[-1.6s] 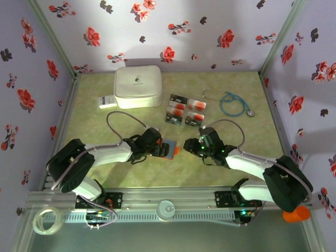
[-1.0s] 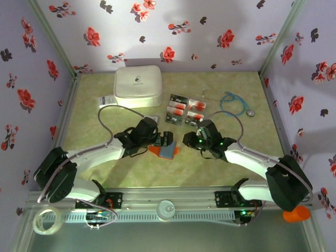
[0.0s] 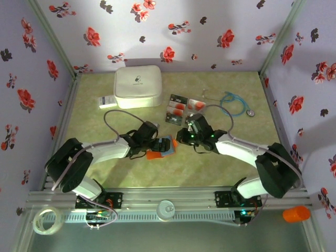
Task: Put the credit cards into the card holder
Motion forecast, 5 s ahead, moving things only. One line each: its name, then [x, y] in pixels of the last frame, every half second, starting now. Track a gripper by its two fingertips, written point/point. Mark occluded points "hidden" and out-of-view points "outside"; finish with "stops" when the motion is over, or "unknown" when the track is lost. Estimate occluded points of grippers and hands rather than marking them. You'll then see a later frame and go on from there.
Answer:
robot's left gripper: [151, 143]/[167, 144] [152, 138]/[169, 139] [155, 143]/[171, 143] [150, 146]/[166, 146] [147, 146]/[163, 147] [147, 146]/[163, 147] [146, 145]/[162, 147] [145, 145]/[161, 147] [147, 145]/[157, 146] stops
robot's right gripper: [178, 137]/[179, 137] [171, 132]/[172, 132] [168, 134]/[168, 134] [169, 138]/[170, 138] [170, 134]/[171, 135] [168, 138]/[168, 139] [166, 140]/[166, 141] [164, 140]/[164, 140] [163, 140]/[165, 140] [162, 137]/[167, 139] [161, 137]/[166, 139]

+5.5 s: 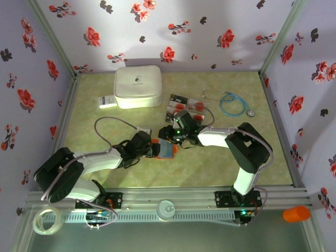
robot's left gripper: [145, 145]/[157, 147] [133, 137]/[150, 135] [124, 137]/[141, 133] [124, 139]/[140, 135] [125, 142]/[141, 138] [127, 142]/[144, 139] [130, 145]/[147, 143] [129, 146]/[147, 146] stops
robot's right gripper: [159, 136]/[163, 138] [155, 139]/[161, 142] [147, 141]/[153, 143] [146, 141]/[152, 144] [152, 139]/[157, 142] [155, 143]/[157, 144] [155, 143]/[157, 144] [160, 130]/[165, 131] [173, 118]/[180, 116] stops

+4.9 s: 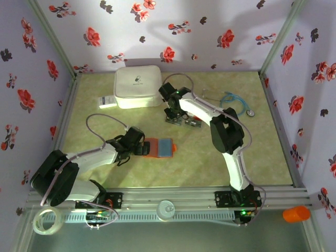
black VIP credit card: [174, 120] [173, 119] [174, 119] [175, 118] [170, 121] [164, 124] [159, 134] [157, 140] [157, 142] [157, 142] [160, 140]
robot's right gripper: [174, 117]/[179, 114] [176, 116]/[177, 115] [176, 116]/[177, 115] [175, 117]/[177, 116] [174, 116]/[174, 116] [169, 118]/[169, 118] [162, 140]/[162, 139] [160, 140]/[160, 140] [160, 143]/[160, 142] [160, 142]/[160, 142] [166, 143]/[166, 143]

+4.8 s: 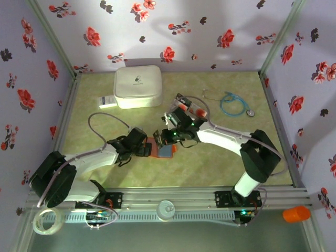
black VIP credit card: [158, 140] [163, 140] [159, 138] [160, 140] [159, 140] [159, 142] [159, 144] [159, 146] [159, 148] stops
robot's right gripper: [162, 140]/[163, 140] [168, 143]/[169, 143] [163, 141]/[163, 141] [164, 142]/[164, 142] [163, 142]/[163, 142] [162, 144]/[163, 144] [163, 147]/[164, 147] [163, 149]/[164, 149] [164, 151]/[165, 151] stops

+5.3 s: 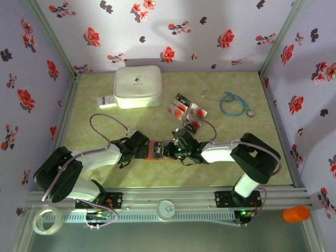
black VIP credit card: [159, 150] [157, 150] [156, 150] [153, 150] [151, 149] [150, 148] stops
robot's left gripper: [125, 148]/[143, 149] [125, 148]/[143, 149] [126, 148]/[144, 149] [126, 148]/[144, 149] [122, 145]/[140, 144] [120, 149]/[139, 148] [121, 150]/[139, 149] [121, 151]/[139, 149] [120, 146]/[138, 144] [119, 151]/[137, 148] [120, 152]/[138, 149]
robot's right gripper: [163, 152]/[164, 153] [161, 153]/[161, 153] [162, 145]/[162, 145] [158, 149]/[159, 149] [155, 148]/[156, 148] [155, 146]/[156, 146] [155, 148]/[155, 149] [152, 150]/[152, 150] [153, 150]/[153, 150] stops

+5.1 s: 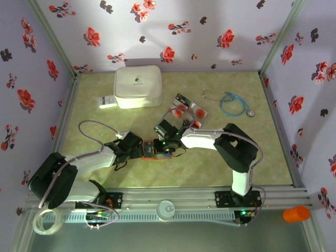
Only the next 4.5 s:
robot's left gripper: [119, 152]/[138, 149] [119, 152]/[138, 149] [117, 146]/[136, 142] [117, 146]/[135, 143] [121, 141]/[140, 138] [136, 138]/[155, 138] [137, 143]/[155, 144] stops
robot's right gripper: [156, 151]/[156, 151] [153, 152]/[154, 152] [153, 151]/[154, 151] [153, 151]/[153, 151] [155, 143]/[155, 143] [167, 141]/[168, 141] [167, 144]/[168, 144] [166, 144]/[167, 144] [164, 144]/[165, 144] [162, 144]/[162, 144]

